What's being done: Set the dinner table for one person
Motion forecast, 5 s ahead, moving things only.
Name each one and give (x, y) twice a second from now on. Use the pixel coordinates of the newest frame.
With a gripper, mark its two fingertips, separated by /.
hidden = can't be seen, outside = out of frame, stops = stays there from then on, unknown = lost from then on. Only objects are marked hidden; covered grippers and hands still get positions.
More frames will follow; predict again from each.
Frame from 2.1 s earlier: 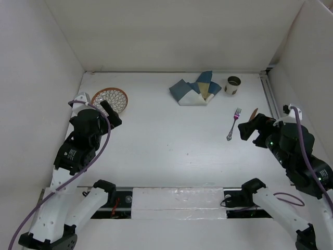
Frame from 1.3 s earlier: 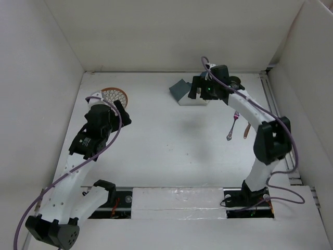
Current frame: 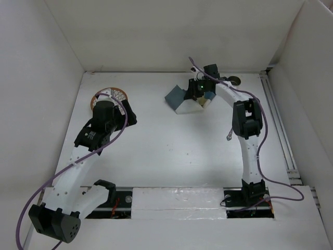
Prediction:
blue, tan and white cloth placemat: (190, 98) (174, 110) (176, 122) (176, 122) (176, 123) (175, 124) (170, 124) (163, 123) (159, 122) (163, 120) (169, 117)
robot's left gripper: (116, 121)/(135, 115) (116, 121)/(135, 115) (116, 121)/(135, 115) (125, 124)/(143, 119) (118, 122)/(136, 115) (117, 122)/(135, 115) (117, 122)/(135, 115) (112, 122)/(130, 114) stops
robot's right gripper: (184, 99)/(185, 98) (165, 125)/(170, 121) (166, 145)/(175, 134) (177, 129)/(191, 131) (171, 134)/(181, 138) (177, 139)/(178, 139) (182, 134)/(182, 134) (144, 110)/(152, 112) (142, 117)/(156, 118) (155, 133)/(170, 134) (177, 109)/(192, 111)

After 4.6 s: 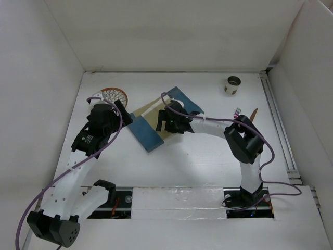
blue, tan and white cloth placemat: (164, 119) (170, 117) (173, 116) (173, 116) (172, 116) (170, 118) (171, 118) stops
robot's left gripper: (111, 123)/(129, 115) (112, 123)/(130, 115) (105, 128)/(122, 116) (106, 134)/(120, 120) (108, 134)/(122, 120) (109, 134)/(123, 120) (113, 136)/(127, 122) (131, 144)/(143, 132) (137, 142)/(143, 134) (140, 137)/(145, 129) (138, 142)/(143, 135)
robot's right gripper: (158, 130)/(173, 131) (179, 107)/(194, 109) (144, 139)/(157, 132) (144, 129)/(155, 123) (146, 133)/(155, 128) (146, 135)/(149, 133) (150, 135)/(150, 135) (162, 119)/(162, 119) (172, 125)/(172, 125) stops

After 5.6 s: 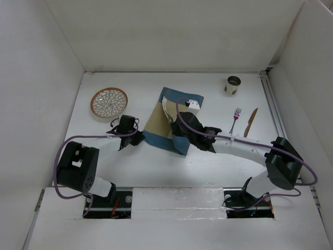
blue, tan and white cloth placemat: (172, 120) (173, 106) (177, 109) (178, 89) (180, 89) (182, 106) (184, 119) (182, 118) (179, 116) stops
robot's left gripper: (144, 137)/(144, 137) (128, 86)/(128, 86) (132, 79)/(133, 79) (132, 46)/(133, 45) (144, 106)/(144, 106) (129, 122)/(142, 112) (151, 112)/(164, 103) (154, 118)/(167, 108) (150, 114)/(162, 103) (147, 113)/(160, 102) (134, 95)/(148, 83)
robot's right gripper: (172, 125)/(172, 125) (219, 99)/(219, 99) (226, 89)/(226, 89) (226, 58)/(226, 58) (219, 107)/(219, 107) (222, 107)/(235, 114) (204, 113)/(218, 120) (199, 113)/(214, 118) (195, 107)/(209, 112) (194, 107)/(209, 112) (194, 92)/(211, 98)

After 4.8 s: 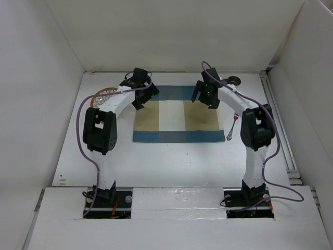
patterned plate with orange rim: (109, 102) (109, 102) (111, 101) (114, 100) (117, 98) (154, 100) (178, 104) (180, 107) stops
robot's left gripper: (144, 105)/(157, 95) (90, 115)/(98, 97) (101, 132)/(107, 116) (104, 119)/(105, 113) (110, 108)/(110, 107) (134, 92)/(134, 91) (169, 111)/(169, 111) (168, 111)/(168, 111) (158, 111)/(169, 101) (138, 106)/(152, 95) (129, 119)/(145, 110)
robot's right gripper: (194, 102)/(209, 107) (206, 91)/(224, 95) (198, 112)/(213, 111) (195, 116)/(210, 114) (199, 115)/(214, 113) (206, 115)/(221, 114) (217, 111)/(233, 115) (216, 112)/(231, 116) (214, 108)/(229, 113) (232, 80)/(245, 90) (234, 83)/(242, 90)

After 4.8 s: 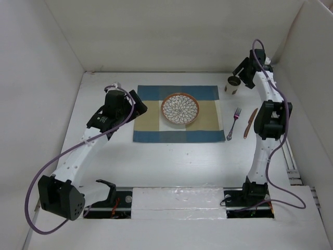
cream metal cup: (233, 85) (230, 86) (217, 84) (209, 87) (208, 89) stops
copper knife: (251, 123) (251, 123) (251, 123) (251, 123) (251, 123) (251, 123) (251, 123) (251, 123) (247, 122) (233, 118) (219, 114)
robot's left gripper: (130, 116)/(146, 107) (129, 120)/(146, 112) (129, 121)/(145, 113) (126, 122)/(143, 115) (125, 122)/(143, 115) (117, 124)/(136, 117) (118, 123)/(137, 117) (118, 122)/(137, 117) (118, 122)/(137, 117) stops
robot's right gripper: (235, 76)/(246, 85) (237, 89)/(237, 89) (223, 85)/(223, 85) (216, 87)/(216, 87) (211, 88)/(219, 92) (224, 81)/(239, 89) (242, 121)/(256, 131) (242, 124)/(254, 133) (249, 127)/(250, 128) (253, 121)/(254, 122) (220, 117)/(221, 117)

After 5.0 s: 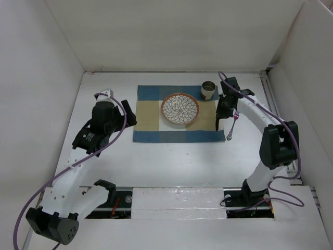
copper knife: (219, 114) (213, 119) (209, 122) (207, 120) stops
iridescent purple fork: (234, 124) (234, 124) (234, 124) (234, 124) (234, 124) (234, 124) (234, 124) (235, 123) (212, 101) (154, 115) (150, 119)
robot's left gripper: (116, 121)/(135, 116) (115, 121)/(134, 115) (115, 121)/(134, 115) (115, 121)/(134, 115) (115, 122)/(134, 116) (115, 122)/(134, 116) (115, 122)/(134, 116) (115, 122)/(134, 116) (114, 122)/(133, 116) (106, 123)/(125, 114) (108, 123)/(127, 114)
robot's right gripper: (218, 117)/(220, 117) (212, 124)/(213, 124) (209, 127)/(210, 127) (207, 124)/(208, 124) (205, 122)/(212, 123) (222, 119)/(229, 122) (230, 125)/(237, 128) (236, 125)/(236, 125) (209, 98)/(209, 98) (150, 117)/(150, 117) (151, 121)/(151, 121)

